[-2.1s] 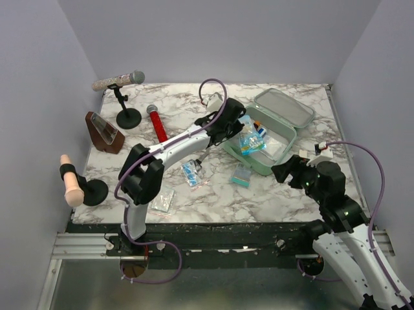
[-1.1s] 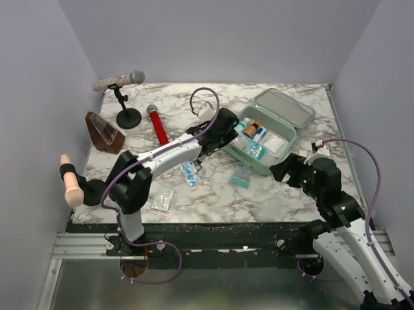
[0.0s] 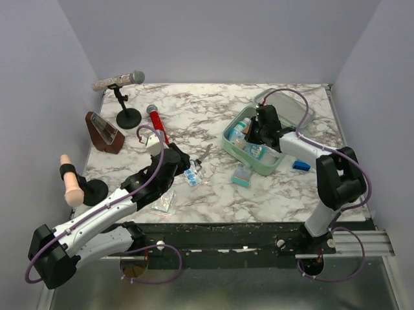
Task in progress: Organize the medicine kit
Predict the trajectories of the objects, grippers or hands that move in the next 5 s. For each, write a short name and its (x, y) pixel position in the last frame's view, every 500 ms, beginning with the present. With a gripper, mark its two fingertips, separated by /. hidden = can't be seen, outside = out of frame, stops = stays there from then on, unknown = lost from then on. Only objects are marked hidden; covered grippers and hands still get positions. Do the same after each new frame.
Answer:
mint green medicine case with lid: (268, 132) (268, 132) (267, 133) (267, 133) (267, 133) (267, 133) (267, 134) (267, 137) (267, 139) stops
blue printed cotton swab packet: (249, 147) (249, 147) (249, 150) (250, 149) (252, 151) (254, 152) (251, 151) (245, 152) (239, 153) (237, 152) (236, 150)
clear bag with teal strip: (242, 175) (242, 175) (241, 177) (241, 177) (241, 177) (241, 177) (239, 178) (234, 180) (229, 183) stops
robot's left gripper: (180, 159)/(188, 155) (179, 159)/(188, 155) (180, 159)/(189, 156) (180, 160)/(189, 156) (180, 160)/(189, 157) (181, 160)/(190, 157) (196, 165)/(208, 163) (215, 154)/(225, 152) (211, 152)/(220, 149) (209, 138)/(217, 135) (199, 143)/(208, 139)
robot's right gripper: (246, 138)/(247, 138) (239, 145)/(239, 145) (239, 148)/(243, 148) (238, 139)/(239, 139) (241, 148)/(242, 149) (243, 133)/(250, 134) (260, 159)/(268, 160) (260, 162)/(269, 163) (243, 165)/(251, 165) (228, 162)/(236, 162) (240, 149)/(248, 150)

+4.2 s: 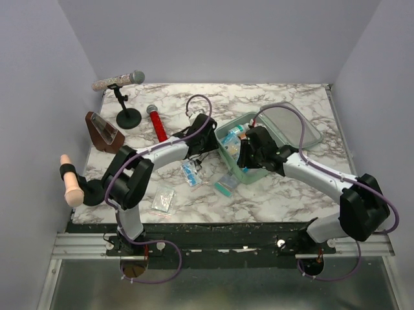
white bottle with green label: (238, 130) (239, 130) (241, 130) (242, 129) (249, 127) hidden hidden hidden hidden hidden hidden
amber bottle with orange cap: (248, 135) hidden hidden hidden hidden hidden hidden hidden hidden (255, 136) (257, 135)
robot's left gripper: (208, 148)/(217, 145) (208, 137)/(217, 134) (200, 146)/(208, 143) (212, 145)/(220, 142) (211, 136)/(218, 133) (198, 134)/(206, 130) (192, 145)/(200, 141) stops
robot's right gripper: (238, 163)/(246, 163) (229, 160)/(237, 160) (244, 155)/(250, 155) (240, 163)/(242, 163) (227, 155)/(229, 155) (227, 144)/(234, 144) (234, 139)/(236, 139) (230, 142)/(231, 142) (229, 136)/(233, 136) (239, 136)/(239, 136) (239, 133)/(240, 133)

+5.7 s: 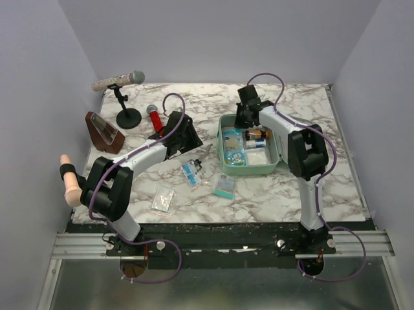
clear bag with teal strip: (225, 186) (225, 186) (225, 186) (225, 186) (225, 186) (225, 186) (225, 186) (225, 186) (225, 187) (223, 189) (221, 171)
robot's left gripper: (195, 146)/(203, 143) (195, 147)/(203, 143) (196, 146)/(204, 142) (189, 154)/(197, 151) (187, 157)/(195, 154) (184, 159)/(193, 156) (190, 180)/(209, 178) (185, 185)/(204, 181) (211, 182)/(226, 181) (221, 183)/(221, 183) (215, 167)/(215, 167)
robot's right gripper: (237, 127)/(237, 127) (240, 124)/(241, 125) (237, 149)/(240, 149) (232, 148)/(235, 148) (232, 138)/(235, 139) (232, 126)/(241, 127) (242, 159)/(252, 158) (249, 179)/(259, 178) (251, 180)/(260, 179) (251, 177)/(260, 176) (252, 170)/(261, 169)

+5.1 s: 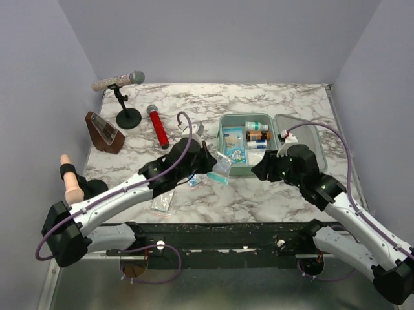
clear bag with teal strip: (221, 168) (234, 130) (234, 136) stops
clear bag of blue-white wipes: (193, 174) (193, 174) (193, 174) (193, 174) (193, 174) (193, 174) (195, 174) (194, 168) (199, 159) (221, 136) (236, 143)
robot's left gripper: (216, 161)/(216, 161) (230, 124)/(230, 124) (228, 129)/(228, 129) (214, 129)/(228, 125) (165, 172)/(184, 164) (173, 176)/(191, 168) (185, 172)/(195, 167) (188, 173)/(188, 173) (190, 155)/(190, 155) (222, 126)/(222, 126) (234, 136)/(234, 136)
robot's right gripper: (252, 169)/(262, 167) (259, 164)/(269, 164) (257, 166)/(268, 166) (257, 166)/(267, 166) (253, 170)/(263, 170) (250, 171)/(259, 171) (251, 173)/(261, 172) (251, 174)/(260, 173) (249, 169)/(259, 168) (255, 163)/(265, 162) (257, 166)/(267, 165)

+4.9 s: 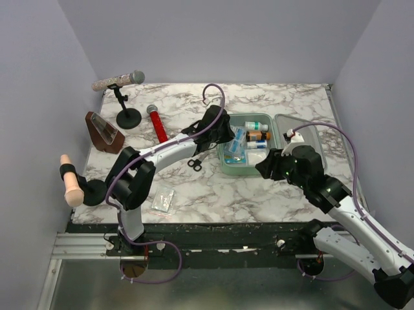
clear bag of blue-white wipes: (236, 142) (235, 146) (235, 150) stops
black-handled scissors: (200, 158) (200, 158) (200, 158) (200, 158) (200, 158) (199, 158) (199, 161) (201, 168) stops
robot's left gripper: (234, 134)/(234, 134) (230, 142)/(230, 142) (218, 138)/(233, 135) (190, 151)/(205, 148) (187, 161)/(202, 160) (193, 157)/(202, 157) (197, 166)/(204, 166) (194, 175)/(208, 174) (192, 171)/(206, 170) (193, 167)/(206, 167) (194, 167)/(205, 167)

